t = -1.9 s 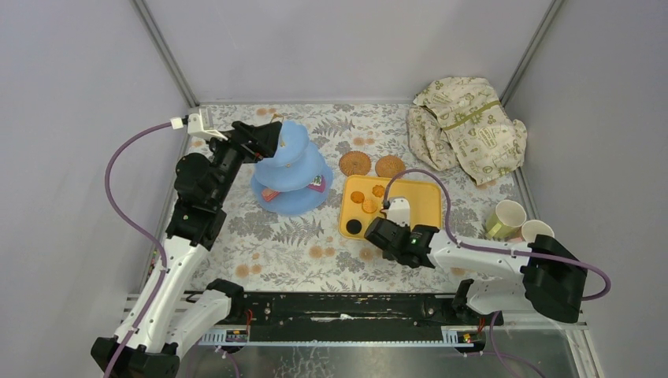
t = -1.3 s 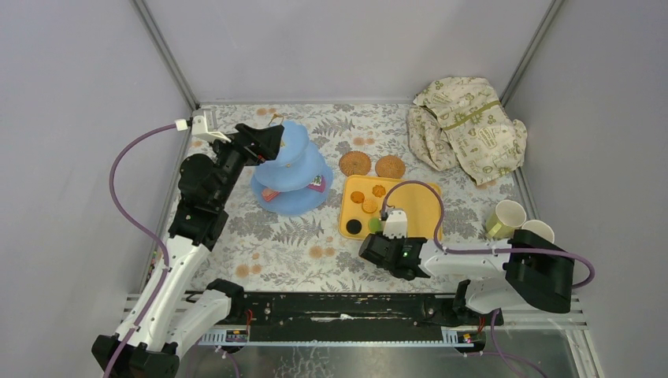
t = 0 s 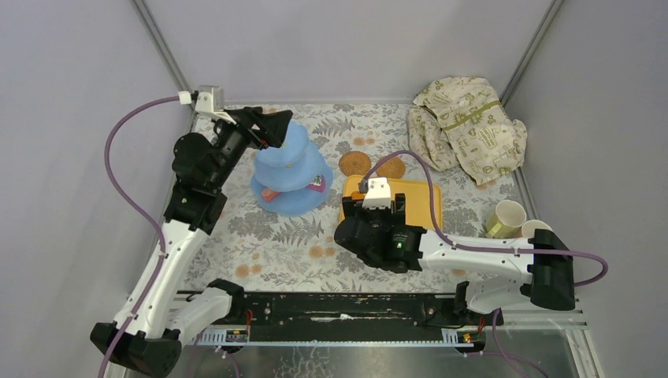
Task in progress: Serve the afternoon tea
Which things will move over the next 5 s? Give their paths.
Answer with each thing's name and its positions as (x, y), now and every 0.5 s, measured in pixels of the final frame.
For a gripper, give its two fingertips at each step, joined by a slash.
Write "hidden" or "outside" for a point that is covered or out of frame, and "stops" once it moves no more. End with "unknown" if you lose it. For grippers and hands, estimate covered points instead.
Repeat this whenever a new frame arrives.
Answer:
left gripper: (292, 112)/(281, 146) (295, 117)/(282, 150) (297, 123)/(284, 153) (296, 124)/(285, 155) (296, 125)/(285, 156) (297, 125)/(285, 155) stops
right gripper: (349, 198)/(401, 196) (364, 206)/(410, 205) (380, 214)/(419, 214) (379, 216)/(416, 216) (381, 216)/(410, 217) (381, 216)/(405, 217) (380, 216)/(400, 217) (380, 216)/(395, 217) stops

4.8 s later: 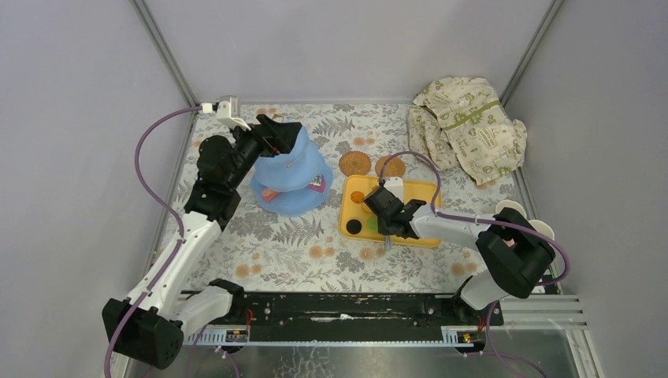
left gripper: (302, 123)/(289, 152) (302, 123)/(289, 152) (297, 121)/(287, 151) (282, 116)/(278, 144) (265, 110)/(266, 136) stops
right gripper: (380, 216)/(392, 215) (381, 214)/(393, 213) (383, 211)/(395, 209) (355, 202)/(367, 200) (321, 192)/(334, 189) (302, 189)/(314, 186) (293, 185)/(306, 182) stops

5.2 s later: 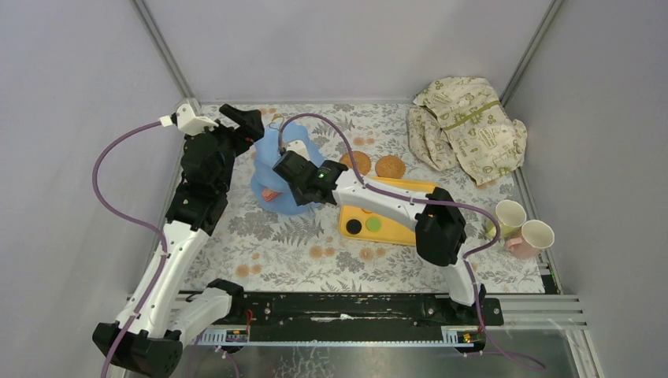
right gripper: (291, 185)/(307, 182) (316, 199)/(332, 197) (346, 218)/(362, 216) (361, 229)/(377, 226) (365, 227)/(381, 224) (365, 228)/(381, 225) (366, 229)/(382, 227) (368, 231)/(384, 229) (370, 227)/(394, 229) (367, 240)/(398, 238) (366, 243)/(398, 241)

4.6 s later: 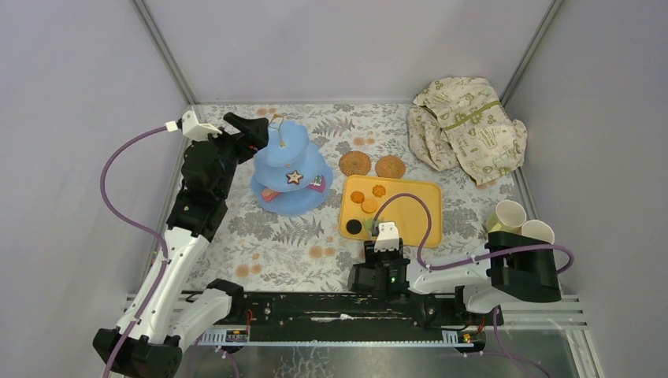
right gripper: (367, 242)/(400, 240) (366, 243)/(398, 241) (364, 244)/(395, 242) (363, 244)/(388, 243) (368, 239)/(392, 238) (375, 234)/(395, 232) (379, 233)/(397, 231) (380, 236)/(399, 233) (377, 236)/(396, 232) (375, 233)/(392, 229) (373, 229)/(389, 226)

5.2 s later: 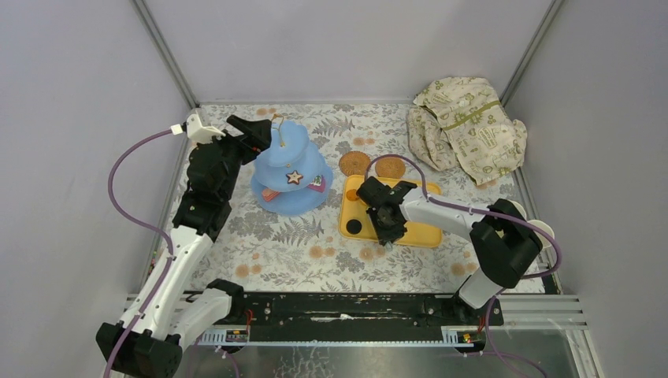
right gripper: (373, 228)/(387, 224) (372, 228)/(386, 224) (372, 226)/(385, 223) (372, 224)/(386, 220) (373, 221)/(386, 218) (372, 220)/(386, 217) (371, 220)/(385, 216) (373, 218)/(386, 215) (372, 207)/(386, 204) (353, 181)/(366, 178) (321, 164)/(335, 161)

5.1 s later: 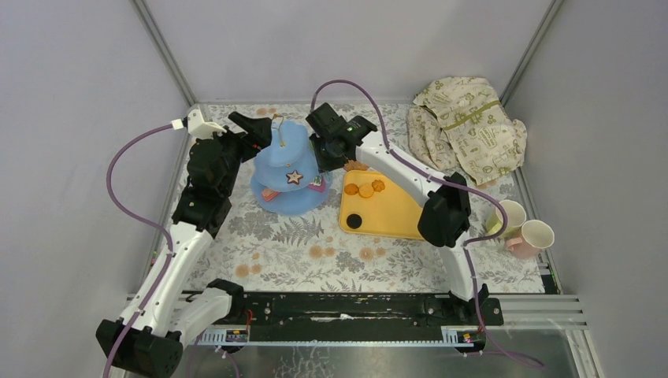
left gripper: (270, 118)/(270, 144) (270, 118)/(270, 144) (270, 118)/(270, 144) (271, 118)/(271, 144) (272, 119)/(272, 144) (273, 119)/(272, 144) (274, 119)/(273, 144) (274, 120)/(273, 144) (275, 113)/(275, 138) (284, 118)/(283, 140) (284, 120)/(283, 142)
right gripper: (315, 161)/(329, 158) (306, 160)/(319, 157) (305, 160)/(318, 157) (305, 160)/(318, 157) (305, 160)/(319, 157) (305, 161)/(320, 157) (305, 162)/(321, 158) (307, 165)/(322, 161) (314, 163)/(329, 160) (332, 179)/(348, 175) (350, 189)/(365, 186)

